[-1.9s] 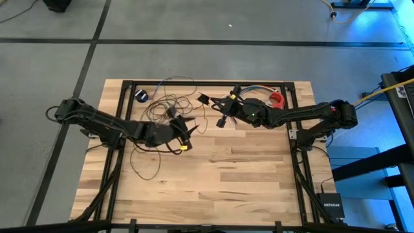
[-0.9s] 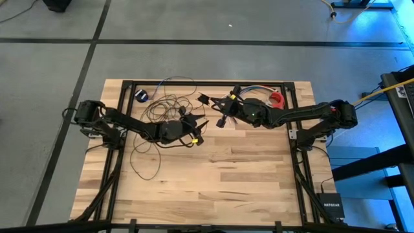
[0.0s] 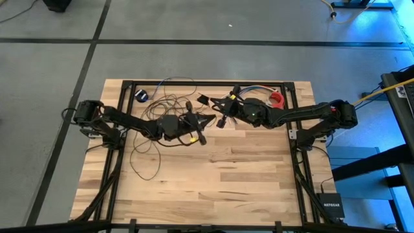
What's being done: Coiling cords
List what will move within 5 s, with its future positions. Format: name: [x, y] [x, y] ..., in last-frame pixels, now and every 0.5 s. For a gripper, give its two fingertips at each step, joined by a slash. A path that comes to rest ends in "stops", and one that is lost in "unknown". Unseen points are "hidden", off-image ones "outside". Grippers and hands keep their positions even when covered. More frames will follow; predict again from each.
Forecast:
robot's left gripper: [216, 116]/[216, 116] [203, 119]/[203, 119] [191, 103]/[191, 103] [187, 97]/[188, 97] [202, 106]/[203, 106] [215, 118]/[215, 119] [214, 118]/[214, 118] [204, 113]/[204, 113] [191, 97]/[191, 97] [187, 93]/[187, 93] [193, 94]/[193, 94]

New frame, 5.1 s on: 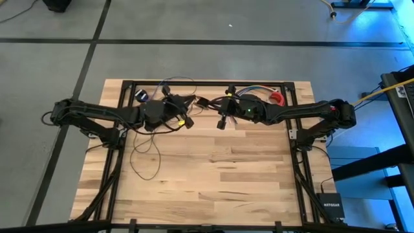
robot's left gripper: [195, 95]/[195, 96] [201, 102]/[201, 102] [202, 102]/[202, 102] [201, 102]/[202, 102] [202, 104]/[202, 104] [198, 101]/[200, 107] [184, 102]/[187, 107] [180, 107]/[184, 111] [187, 104]/[190, 108] [187, 102]/[188, 102] [195, 106]/[195, 106]

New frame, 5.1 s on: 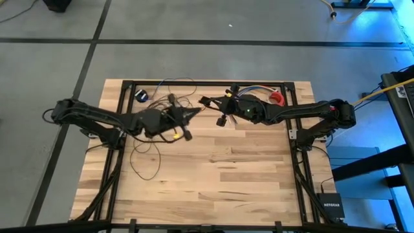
black power adapter with cord: [204, 101] [203, 101] [203, 103] [203, 107] [201, 106] stops
robot's left gripper: [200, 108]/[200, 108] [215, 119]/[215, 120] [217, 118]/[217, 118] [217, 116]/[217, 116] [210, 111]/[210, 111] [199, 118]/[199, 118] [181, 118]/[182, 119] [172, 117]/[173, 118] [190, 123]/[193, 129] [200, 125]/[202, 132] [201, 128]/[202, 130]
robot's right gripper: [211, 98]/[211, 98] [210, 98]/[210, 98] [209, 100]/[209, 100] [207, 105]/[207, 105] stops

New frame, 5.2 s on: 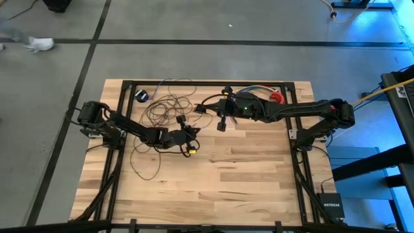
black power adapter with cord: [200, 109] [202, 113] [203, 113] [201, 109] [200, 106] [200, 106] [200, 105] [200, 103] stops
robot's left gripper: [200, 128]/[200, 128] [187, 117]/[187, 117] [174, 103]/[174, 103] [186, 105]/[186, 105] [204, 111]/[204, 111] [195, 101]/[195, 101] [194, 99]/[194, 100] [190, 100]/[191, 100] [198, 101]/[198, 101] [197, 102]/[197, 102] [180, 98]/[180, 99]
robot's right gripper: [206, 107]/[206, 106] [207, 110]/[207, 110] [209, 110]/[209, 110] [208, 108]/[208, 108] [206, 103]/[206, 103] [206, 103]/[206, 103] [205, 103]/[205, 103] [207, 98]/[207, 98] [205, 96]/[205, 96] [204, 98]/[204, 98] [206, 101]/[206, 101]

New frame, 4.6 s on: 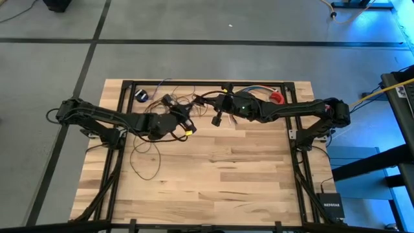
black power adapter with cord: [199, 100] [202, 102] [205, 108] [202, 104] [198, 100] [195, 97] [196, 99] [199, 100] [198, 101] [202, 101] [204, 103]
robot's left gripper: [193, 102]/[193, 102] [177, 98]/[177, 99] [166, 98]/[167, 98] [180, 96]/[180, 96] [185, 98]/[185, 98] [202, 106]/[203, 106] [200, 112]/[200, 112] [201, 111]/[201, 111] [207, 110]/[207, 110] [198, 110]/[198, 110] [191, 107]/[193, 112]
robot's right gripper: [205, 99]/[205, 99] [208, 101]/[208, 101] [210, 107]/[210, 107] [206, 109]/[206, 109] [204, 100]/[204, 100] [202, 95]/[202, 95] [200, 97]/[200, 97] [205, 97]/[205, 97] [201, 100]/[201, 100] [208, 100]/[208, 100] [210, 102]/[210, 102]

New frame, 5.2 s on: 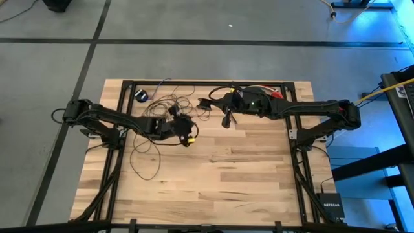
black power adapter with cord: [204, 104] [205, 109] [206, 114] [206, 119] [206, 121] [205, 118] [204, 117] [203, 117] [202, 117] [203, 111] [203, 95]
robot's left gripper: [193, 117]/[195, 121] [191, 122]/[193, 127] [190, 108]/[191, 114] [197, 109]/[197, 115] [200, 110]/[200, 116] [196, 110]/[196, 116] [197, 111]/[197, 117] [197, 111]/[197, 116] [197, 114]/[197, 114] [197, 110]/[197, 110] [196, 93]/[196, 93]
robot's right gripper: [210, 103]/[210, 102] [211, 105]/[211, 105] [210, 113]/[210, 113] [210, 115]/[210, 115] [209, 116]/[209, 116] [209, 114]/[209, 114] [209, 113]/[209, 113] [207, 114]/[207, 114] [207, 115]/[207, 114] [217, 110]/[218, 105] [225, 120]/[227, 115]

